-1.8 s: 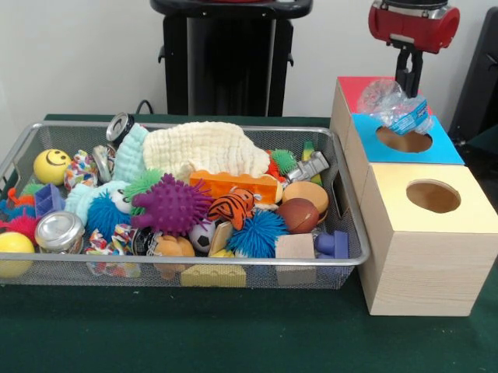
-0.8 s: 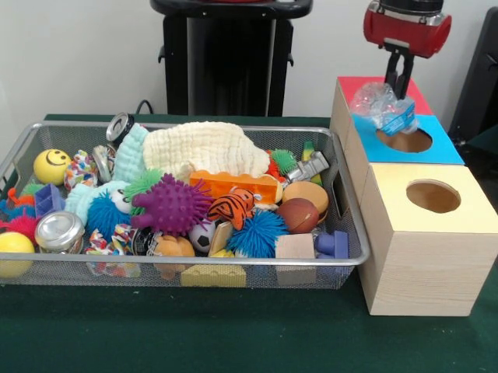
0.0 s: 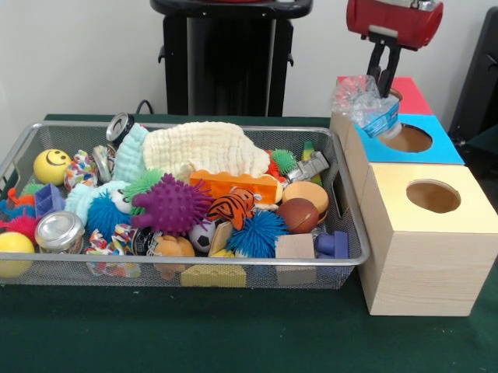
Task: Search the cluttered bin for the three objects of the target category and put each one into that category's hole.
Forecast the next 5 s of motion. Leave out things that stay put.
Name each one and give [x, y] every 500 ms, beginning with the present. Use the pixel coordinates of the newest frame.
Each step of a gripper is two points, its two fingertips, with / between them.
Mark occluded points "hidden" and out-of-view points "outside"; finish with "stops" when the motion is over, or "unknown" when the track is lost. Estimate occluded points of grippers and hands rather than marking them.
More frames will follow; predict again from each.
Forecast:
crushed clear plastic bottle with blue label: [366, 106] [373, 112] [382, 115] [385, 119] [383, 127] [378, 132] [363, 134] [356, 135] [364, 135] [377, 132] [382, 129]
gripper: [371, 94]/[371, 94] [371, 100]/[371, 100] [385, 104]/[385, 104] [389, 104]/[389, 104] [381, 114]/[381, 114] [376, 113]/[376, 113] [359, 113]/[359, 113] [348, 112]/[348, 112] [358, 114]/[358, 114] [372, 111]/[372, 111] [394, 100]/[394, 100]

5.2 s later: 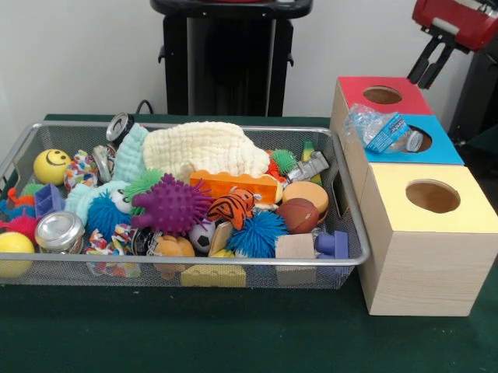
gripper: [414, 82]/[414, 82] [434, 61]/[434, 61] [427, 48]/[427, 48] [376, 8]/[376, 8] [307, 18]/[307, 18] [308, 78]/[308, 78] [331, 130]/[331, 130] [312, 167]/[312, 167] [327, 173]/[327, 173] [348, 169]/[348, 169] [359, 162]/[359, 162]

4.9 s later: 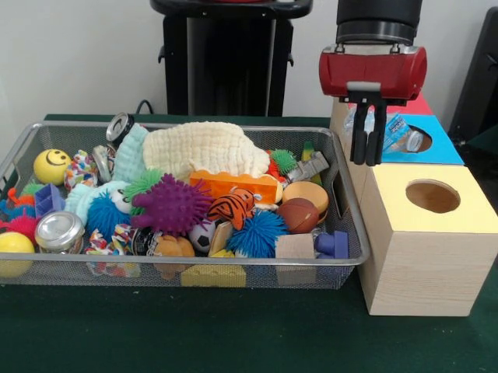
crushed clear plastic bottle with blue label: [381, 129] [381, 129] [381, 129] [381, 129] [381, 129] [381, 129] [381, 129] [376, 129] [371, 127] stops
gripper: [358, 163]/[358, 163] [358, 159]/[358, 159] [337, 156]/[337, 156] [320, 152]/[320, 152] [337, 148]/[337, 148] [364, 142]/[364, 142] [385, 139]/[385, 139] [388, 142]/[388, 142] [382, 148]/[382, 148] stops

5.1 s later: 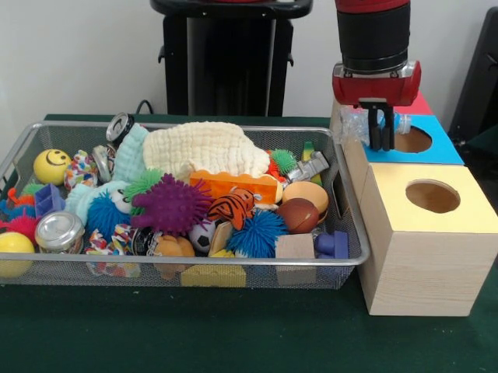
crushed clear plastic bottle with blue label: [368, 126] [367, 126] [364, 127] [334, 145] [300, 174] stops
gripper: [378, 150]/[378, 150] [376, 151]/[376, 151] [373, 155]/[373, 155] [365, 169]/[365, 169] [359, 174]/[359, 174] [356, 160]/[356, 160] [302, 82]/[302, 82] [222, 72]/[222, 72] [194, 96]/[194, 96] [205, 112]/[180, 105] [236, 95]/[209, 83]

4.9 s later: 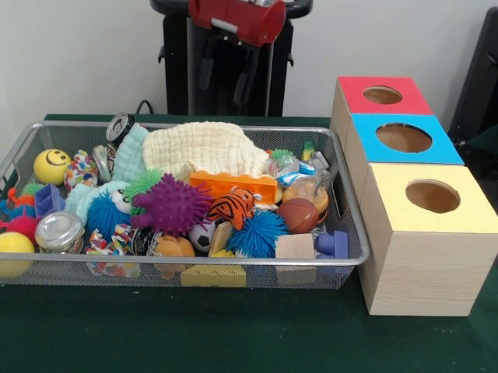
gripper: [222, 102]/[193, 91] [272, 84]/[248, 73] [286, 89]/[265, 76] [242, 110]/[227, 96] [233, 138]/[219, 125] [274, 144]/[258, 132] [303, 151]/[286, 139] [305, 161]/[289, 149] [309, 166]/[293, 154] [310, 170]/[294, 158] [311, 170]/[295, 158]

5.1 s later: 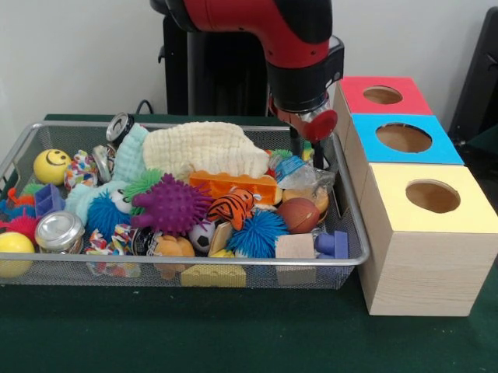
gripper: [312, 169]/[296, 156] [335, 97]/[315, 83] [327, 84]/[307, 70] [294, 132]/[274, 120] [265, 146]/[249, 132] [268, 129]/[257, 113] [283, 106]/[277, 88] [279, 101]/[276, 83] [266, 112]/[264, 93] [262, 122]/[261, 103] [267, 128]/[267, 110]

